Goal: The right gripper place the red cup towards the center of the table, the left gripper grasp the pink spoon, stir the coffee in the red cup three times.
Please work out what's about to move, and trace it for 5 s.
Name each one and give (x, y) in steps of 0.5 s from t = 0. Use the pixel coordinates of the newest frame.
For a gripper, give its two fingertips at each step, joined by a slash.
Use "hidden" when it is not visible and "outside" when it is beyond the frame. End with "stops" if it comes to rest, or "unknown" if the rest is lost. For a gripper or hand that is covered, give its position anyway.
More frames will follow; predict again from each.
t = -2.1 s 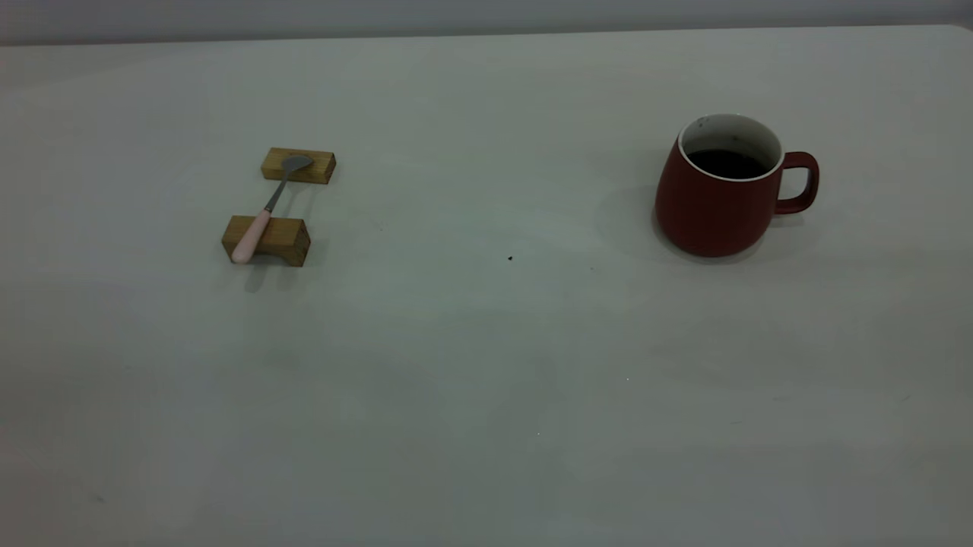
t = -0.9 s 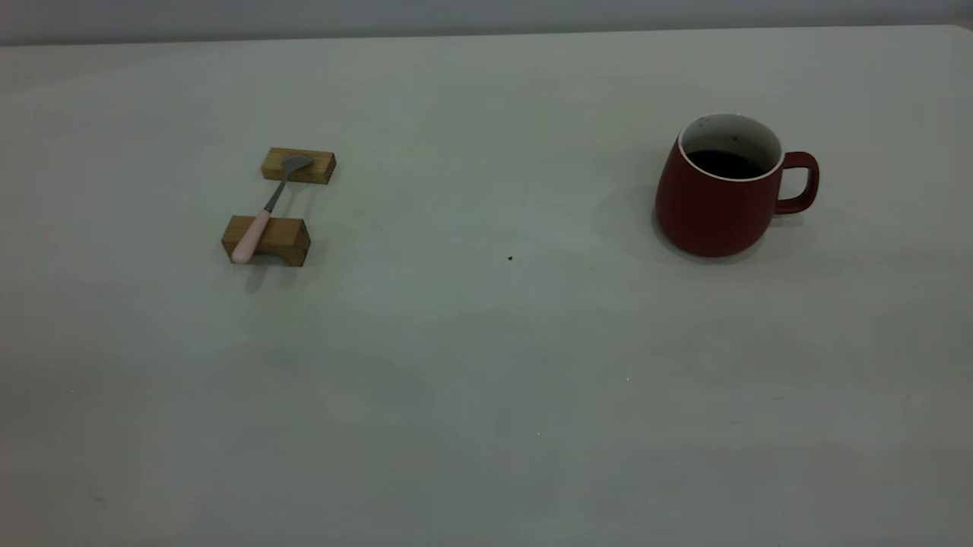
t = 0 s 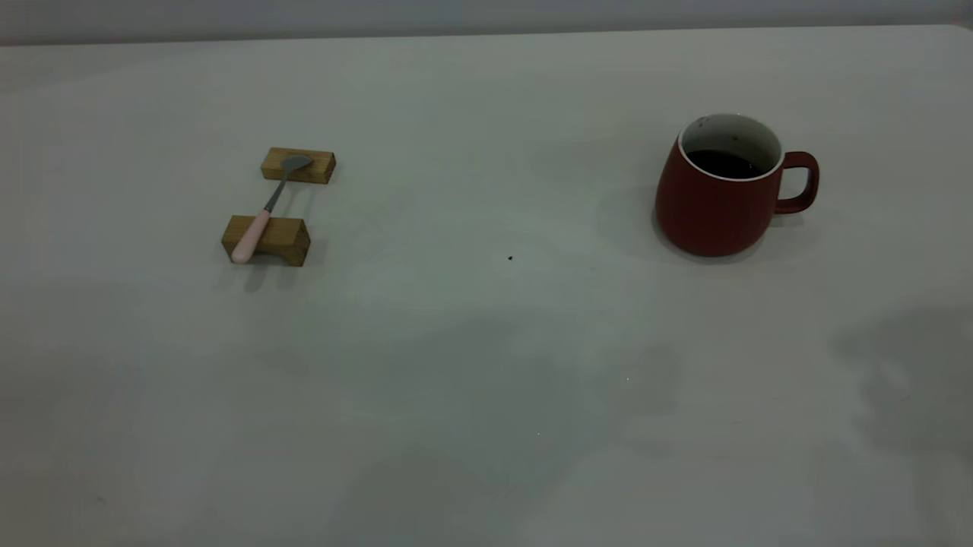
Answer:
red cup: (725, 185) (725, 185) (725, 185) (725, 185) (687, 186) (628, 188) (586, 191) (552, 194) stops
robot's right gripper: outside (910, 134)/(945, 81) (855, 175)/(860, 122) (820, 201)/(818, 150) (766, 216)/(763, 164) (687, 218)/(688, 167) (607, 213)/(615, 166) (600, 141)/(616, 104) outside outside outside

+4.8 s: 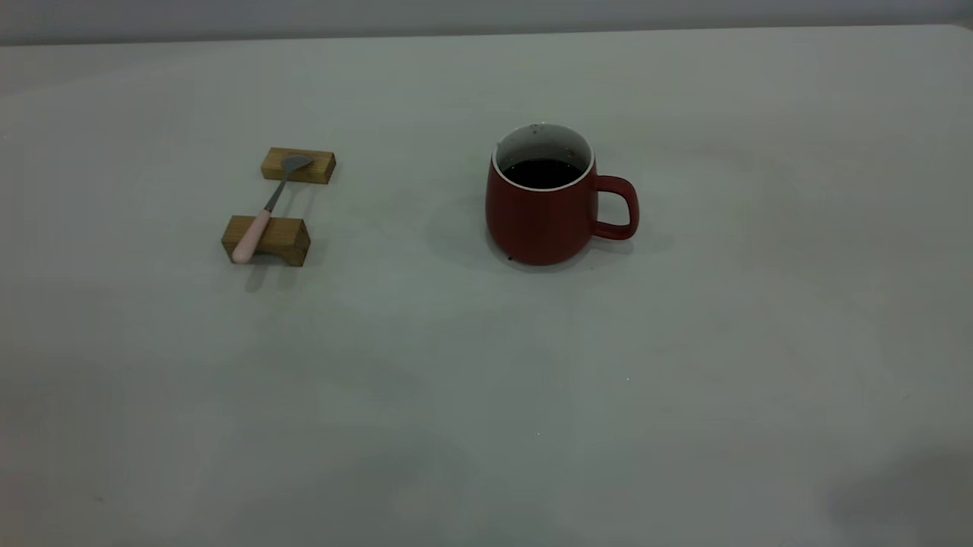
robot's left gripper: outside outside outside outside outside outside outside/(37, 59) (109, 194)/(197, 188) (184, 239)/(259, 239) (213, 256)/(273, 257) (240, 256)/(259, 256)

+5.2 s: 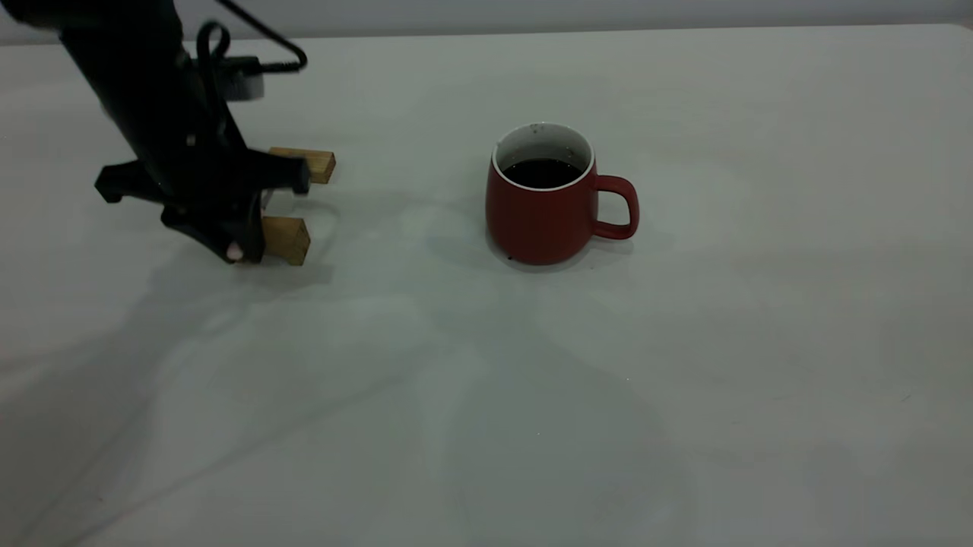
pink-handled spoon: (261, 204) (349, 110) (512, 36) (532, 73) (552, 109) (558, 130) (551, 133) (543, 148) (554, 149) (545, 143) (546, 146)
robot's left gripper: (240, 252)/(258, 252) (407, 106)/(418, 87) outside (560, 35)/(556, 23) (570, 60)/(566, 47) (580, 89)/(575, 78) (603, 92)/(598, 82) (583, 92)/(579, 78) (575, 109)/(572, 98) (588, 93)/(585, 83) (569, 93)/(567, 80)

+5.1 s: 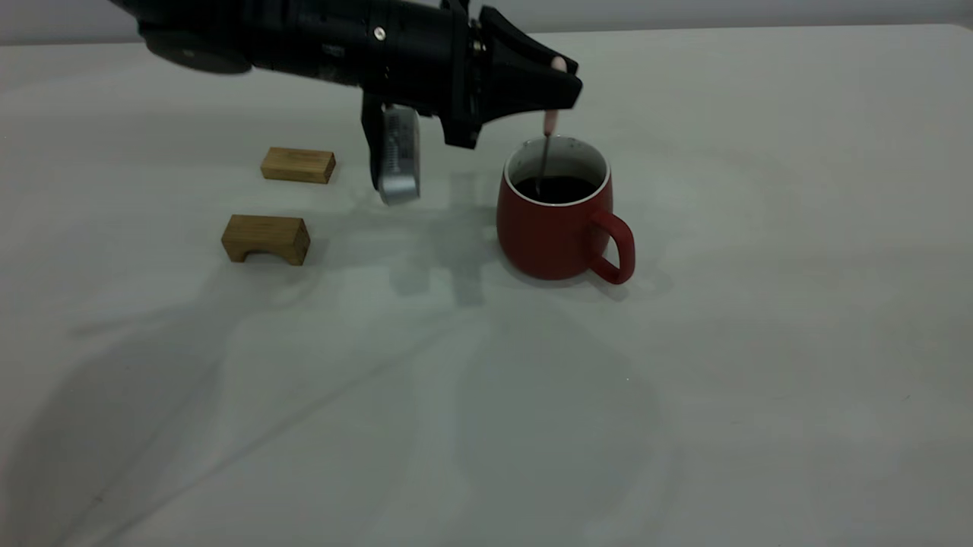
pink-handled spoon: (546, 147) (537, 170) (548, 165) (576, 185) (582, 190) stops
robot's left gripper: (580, 95)/(577, 81) (567, 120)/(565, 109) (585, 117)/(583, 104) (576, 124)/(575, 82) (375, 88)/(432, 34) outside outside outside outside outside outside

